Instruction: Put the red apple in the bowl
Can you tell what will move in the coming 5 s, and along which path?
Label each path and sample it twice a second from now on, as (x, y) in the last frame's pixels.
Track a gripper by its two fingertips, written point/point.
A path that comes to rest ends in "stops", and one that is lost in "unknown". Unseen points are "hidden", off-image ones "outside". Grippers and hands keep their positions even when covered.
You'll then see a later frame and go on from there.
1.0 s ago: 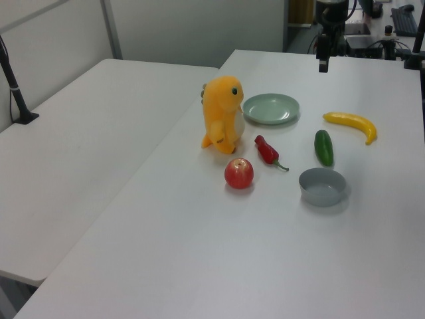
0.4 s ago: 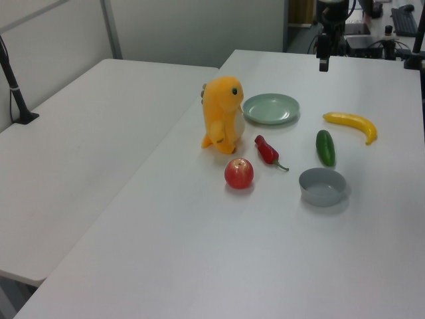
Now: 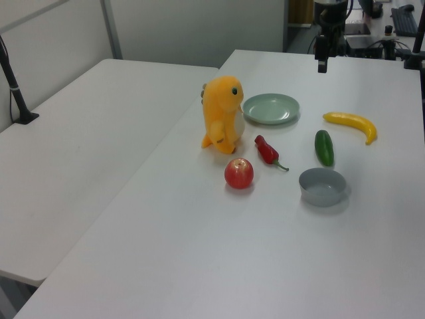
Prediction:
red apple: (239, 173) (239, 173) (239, 173) (239, 173) (239, 173) (239, 173) (239, 173) (239, 167) (252, 132) (272, 105) (301, 102)
gripper: (332, 57)/(322, 72) (298, 59)/(287, 73) (270, 87)/(260, 102) (251, 121)/(241, 137) (245, 143)/(235, 160) (242, 158)/(233, 176) (242, 163)/(233, 180) (241, 162)/(232, 177) (255, 120)/(246, 134) (273, 93)/(264, 106) (306, 91)/(298, 105)

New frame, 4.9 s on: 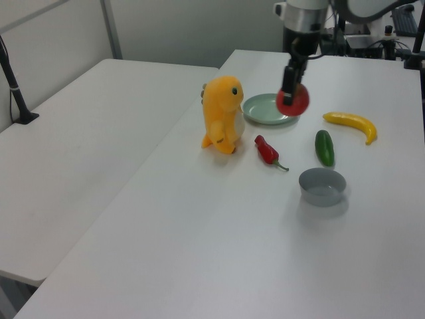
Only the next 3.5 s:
red apple: (293, 100) (331, 114) (333, 146) (325, 170) (323, 181) (318, 183) stops
gripper: (297, 91)/(289, 104) (334, 104)/(328, 118) (334, 137)/(330, 152) (325, 159)/(321, 175) (324, 160)/(320, 179) (322, 157)/(317, 177) (313, 123)/(306, 141) (326, 62)/(319, 77)

